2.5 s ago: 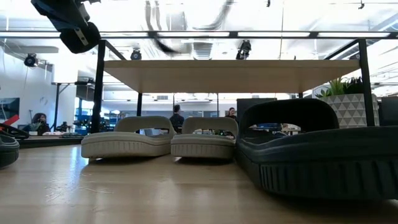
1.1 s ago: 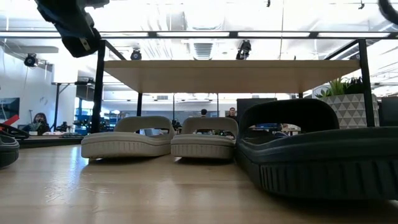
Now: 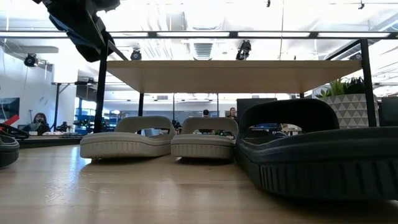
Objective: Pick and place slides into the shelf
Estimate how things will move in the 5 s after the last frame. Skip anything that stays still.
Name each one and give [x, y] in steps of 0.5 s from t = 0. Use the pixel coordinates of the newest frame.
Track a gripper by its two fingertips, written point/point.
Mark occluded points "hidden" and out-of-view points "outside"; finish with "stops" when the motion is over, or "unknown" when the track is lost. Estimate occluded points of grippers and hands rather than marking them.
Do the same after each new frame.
black slide sandal: hidden hidden hidden hidden hidden hidden hidden [369, 106] [375, 124] [380, 132] [382, 134]
robot's left gripper: [102, 42]/[102, 42] [102, 42]/[102, 42] [102, 42]/[102, 42] [108, 35]/[108, 35] stops
robot's right gripper: outside outside outside outside outside outside [366, 66]/[365, 66] [354, 96]/[353, 95] [365, 119]/[364, 118] [380, 122]/[373, 114] outside

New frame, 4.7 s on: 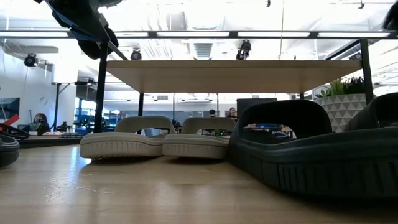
black slide sandal: [318, 151] [318, 151] [318, 151] [318, 151] [318, 151] [318, 151] [318, 151] [318, 151] [307, 147] [294, 143] [285, 140]
black slide sandal: [382, 134] [382, 134] [382, 134] [379, 135] [373, 137] [359, 139] [355, 139] stops
robot's right gripper: outside outside outside outside outside outside outside outside [353, 191]/[353, 191] [260, 163]/[260, 163] outside

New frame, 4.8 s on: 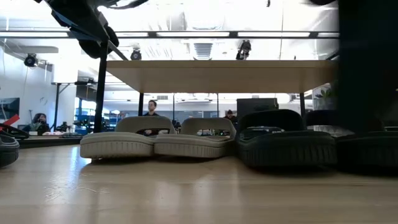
black slide sandal: [285, 140] [285, 140] [285, 140] [284, 140] [279, 139] [274, 138] stops
black slide sandal: [354, 140] [352, 140] [350, 140] [348, 139] [347, 139] [345, 139] [345, 139] [345, 139] [339, 139] [336, 138] [335, 138]
robot's right gripper: [340, 142]/[340, 142] outside outside outside [297, 158]/[297, 158] [277, 149]/[277, 149] outside outside [380, 157]/[380, 157] [382, 151]/[382, 151] [298, 148]/[298, 148]

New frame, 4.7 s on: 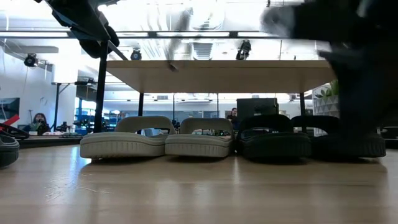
robot's left gripper: [107, 34]/[107, 34] [107, 35]/[107, 35] [106, 35]/[106, 35] [107, 34]/[107, 34] [108, 33]/[108, 33] [99, 40]/[99, 40] [99, 40]/[99, 40] [99, 40]/[99, 40] [90, 29]/[90, 29] [66, 13]/[66, 13] outside
robot's right gripper: [341, 143]/[341, 143] [279, 149]/[279, 149] [281, 148]/[281, 148] [294, 102]/[294, 102] [205, 120]/[205, 120] [186, 133]/[186, 133] [188, 156]/[188, 156] [194, 155]/[194, 155] [126, 129]/[126, 129] [104, 130]/[104, 130] [92, 159]/[92, 159]

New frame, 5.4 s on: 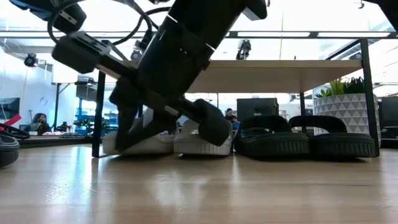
robot's left gripper: [53, 8]/[53, 8] [51, 22]/[51, 22] [58, 13]/[58, 13] outside [68, 15]/[68, 15] [69, 18]/[69, 18] [70, 23]/[70, 23] [71, 24]/[71, 24] [53, 16]/[53, 16] outside outside
robot's right gripper: [118, 147]/[118, 147] [126, 142]/[126, 142] [117, 131]/[117, 131] [304, 123]/[304, 123] outside outside [356, 136]/[356, 136] [340, 138]/[340, 138] [372, 126]/[372, 126] outside outside

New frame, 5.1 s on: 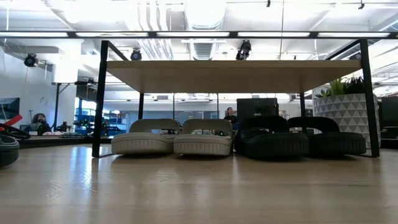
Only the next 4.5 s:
robot's right gripper: outside outside outside outside outside/[203, 3] outside/[217, 6] outside/[218, 6] outside/[226, 15] outside/[231, 19] outside/[228, 20]

